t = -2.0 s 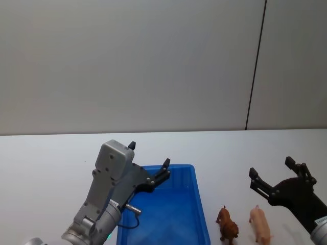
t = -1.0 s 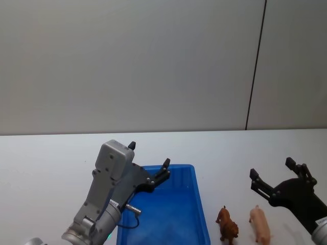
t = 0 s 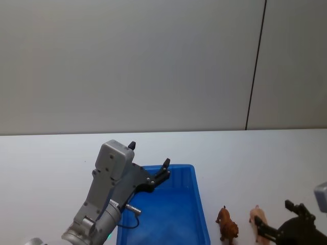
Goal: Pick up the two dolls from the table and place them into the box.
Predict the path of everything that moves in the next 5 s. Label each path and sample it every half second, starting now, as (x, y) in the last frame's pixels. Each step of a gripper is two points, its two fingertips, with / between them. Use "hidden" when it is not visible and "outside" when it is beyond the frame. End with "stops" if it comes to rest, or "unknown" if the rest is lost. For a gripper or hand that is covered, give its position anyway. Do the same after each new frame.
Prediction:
pink toy pig: (261, 226) (261, 226) (259, 216) (258, 206) (241, 183) (208, 184) (160, 221) (150, 230) stops
robot's right gripper: (256, 218)/(285, 203) (249, 234)/(275, 219) (252, 234)/(266, 227) (255, 220)/(266, 214) (237, 191)/(248, 184) (205, 188)/(214, 179) (176, 204)/(194, 183) (189, 203)/(212, 179) (214, 215)/(239, 192) (223, 232)/(248, 211) (223, 237)/(240, 223)

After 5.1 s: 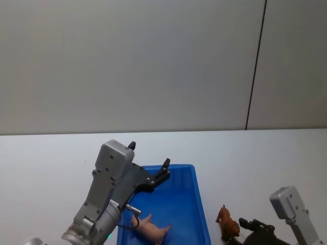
pink toy pig: (150, 230) (150, 230) (150, 230) (145, 230) (139, 230) stops
brown toy lion: (228, 224) (225, 202) (221, 180) (195, 193) (172, 220) stops
robot's left gripper: (133, 144)/(165, 160) (133, 144)/(165, 160) (133, 144)/(165, 160) (133, 144)/(165, 160) (133, 144)/(165, 160) (133, 144)/(165, 160) (130, 145)/(163, 161) (102, 161)/(136, 176) (76, 198)/(110, 212) (71, 221)/(104, 234) (76, 231)/(107, 244)
robot's right gripper: (224, 234)/(239, 222) (227, 217)/(238, 209) (218, 189)/(229, 179) (194, 183)/(206, 172) (178, 201)/(200, 178) (202, 205)/(225, 181) (218, 208)/(241, 184) (222, 209)/(246, 185) stops

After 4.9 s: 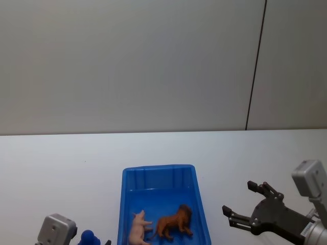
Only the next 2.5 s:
blue toy figure: (89, 241) (90, 241) (88, 233) (97, 197) (145, 203) (170, 193)
robot's left gripper: (75, 229)/(107, 242) (80, 237)/outside (81, 229)/(97, 236) (93, 193)/(105, 200) (129, 164)/(150, 180) (146, 147)/(174, 170)

